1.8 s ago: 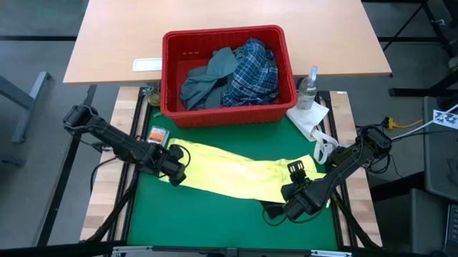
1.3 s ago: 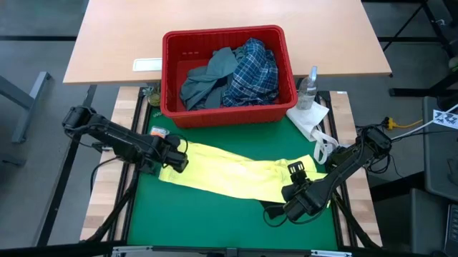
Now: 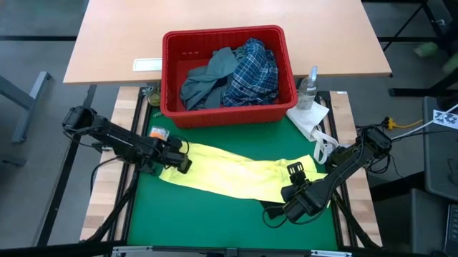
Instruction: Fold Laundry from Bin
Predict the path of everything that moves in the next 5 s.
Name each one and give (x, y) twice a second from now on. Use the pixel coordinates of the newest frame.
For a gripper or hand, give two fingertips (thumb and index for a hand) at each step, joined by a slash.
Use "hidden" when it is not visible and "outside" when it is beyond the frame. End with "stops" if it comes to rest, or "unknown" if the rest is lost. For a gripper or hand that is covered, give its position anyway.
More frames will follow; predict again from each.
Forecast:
yellow garment: (244, 176) (228, 173) (246, 176) (251, 177) (254, 177) stops
black folded cloth: (275, 191) (256, 188) stops
left gripper: (168, 163)/(166, 166) (162, 148)/(161, 152) (193, 152)/(191, 156) (214, 160)/(213, 163) (232, 168)/(231, 171) (245, 174)/(245, 177) (247, 169)/(250, 177) (238, 155)/(237, 170) (250, 152)/(248, 161) (255, 152)/(251, 158) (256, 153)/(252, 157)
right gripper: (291, 186)/(296, 193) (291, 186)/(296, 193) (293, 182)/(297, 190) (293, 179)/(298, 188) (293, 179)/(297, 188) (293, 179)/(297, 188) (291, 179)/(295, 189) (275, 176)/(279, 190) (271, 171)/(274, 186) (253, 167)/(255, 176) (250, 169)/(252, 178)

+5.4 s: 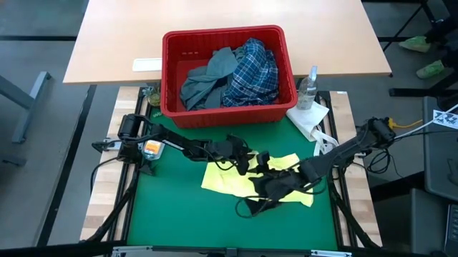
yellow garment: (257, 177) (257, 177) (257, 176) (257, 176) (257, 176) (257, 176) (257, 176) (253, 176) (243, 175) (240, 175) (247, 175)
black folded cloth: (256, 188) (256, 188) (256, 188) (256, 188) (256, 188) (256, 188) (256, 188) (252, 187) (241, 187) (234, 186) (234, 186)
left gripper: (256, 153)/(253, 157) (254, 148)/(257, 153) (255, 138)/(257, 144) (245, 135)/(249, 142) (227, 143)/(225, 155) (216, 154)/(213, 166) (214, 162)/(210, 171) (209, 167)/(206, 172) (198, 167)/(196, 171) (200, 167)/(198, 171) (221, 169)/(220, 173)
right gripper: (248, 171)/(249, 179) (245, 176)/(248, 184) (258, 179)/(260, 186) (263, 178)/(265, 185) (258, 169)/(259, 177) (258, 165)/(259, 174) (260, 169)/(262, 177) (265, 168)/(267, 178) (276, 157)/(277, 171) (283, 150)/(284, 165) (285, 147)/(286, 160)

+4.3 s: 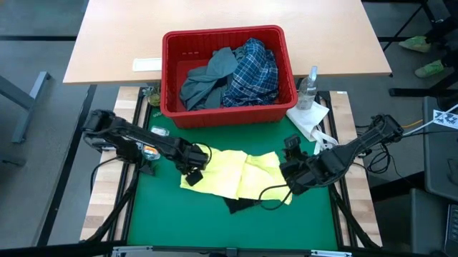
yellow garment: (237, 175) (244, 175) (251, 175) (258, 176) (263, 176) (264, 176) (265, 176) (265, 176) (265, 176) (265, 177) (265, 180)
left gripper: (191, 166)/(190, 170) (213, 168)/(211, 172) (234, 171)/(233, 174) (255, 173)/(254, 176) (279, 180)/(278, 183) (279, 176)/(280, 181) (279, 173)/(282, 180) (268, 157)/(269, 166) (252, 160)/(249, 170) (246, 158)/(242, 167) (243, 154)/(239, 163)
right gripper: (282, 151)/(283, 167) (284, 148)/(285, 162) (286, 146)/(287, 157) (288, 143)/(289, 152) (288, 143)/(289, 152) (288, 143)/(289, 152) (288, 143)/(289, 152) (282, 151)/(284, 160) (265, 174)/(266, 183) (262, 183)/(263, 191) (264, 187)/(264, 195)

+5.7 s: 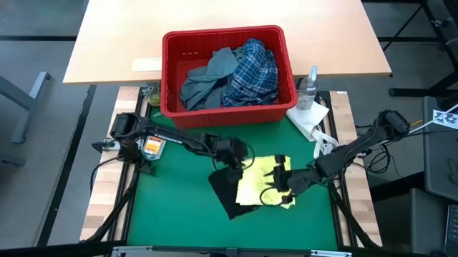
black folded cloth: (233, 191) (233, 188) (232, 186) (232, 183) (232, 181) (231, 182) (233, 184) stops
left gripper: (242, 161)/(238, 171) (240, 170)/(237, 175) (240, 173)/(238, 177) (240, 175)/(238, 179) (239, 177)/(238, 180) (236, 180)/(236, 183) (237, 179)/(236, 183) (239, 168)/(237, 176) (242, 157)/(239, 166) stops
right gripper: (263, 176)/(266, 183) (277, 173)/(279, 180) (278, 176)/(279, 182) (275, 181)/(277, 186) (273, 186)/(275, 189) (273, 188)/(274, 191) (276, 190)/(277, 193) (275, 185)/(277, 191) (256, 183)/(259, 191) (247, 186)/(249, 193) (244, 188)/(247, 196)

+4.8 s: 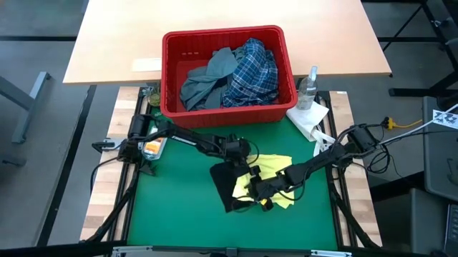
left gripper: (244, 160)/(240, 167) (245, 152)/(241, 160) (245, 150)/(241, 158) (243, 163)/(240, 173) (244, 174)/(241, 183) (243, 179)/(240, 188) (241, 176)/(238, 184) (240, 173)/(237, 182) (240, 166)/(236, 177) (239, 162)/(234, 173) (238, 161)/(231, 171)
right gripper: (244, 187)/(247, 195) (244, 191)/(247, 198) (249, 188)/(253, 196) (270, 163)/(273, 172) (272, 169)/(274, 177) (273, 174)/(274, 181) (271, 176)/(272, 183) (269, 177)/(270, 183) (269, 177)/(270, 183) (268, 179)/(270, 185) (272, 180)/(274, 185)
human hand: outside outside outside outside outside outside outside (34, 95)/(42, 99) (89, 12)/(97, 17) (92, 5)/(101, 9) outside

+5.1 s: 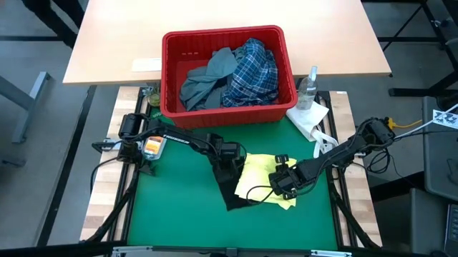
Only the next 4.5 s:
black folded cloth: (235, 183) (235, 183) (233, 181) (221, 172) (215, 170) (214, 169) stops
left gripper: (238, 161)/(230, 171) (237, 163)/(232, 170) (234, 162)/(232, 166) (226, 153)/(224, 157) (217, 147)/(215, 151) (214, 146)/(211, 149) (210, 144)/(208, 148) stops
right gripper: (273, 180)/(275, 186) (273, 180)/(275, 186) (273, 180)/(275, 186) (273, 180)/(275, 186) (268, 179)/(270, 186) (249, 181)/(251, 188) (229, 183)/(233, 191) (220, 176)/(224, 186) (218, 173)/(222, 182) (218, 173)/(221, 179)

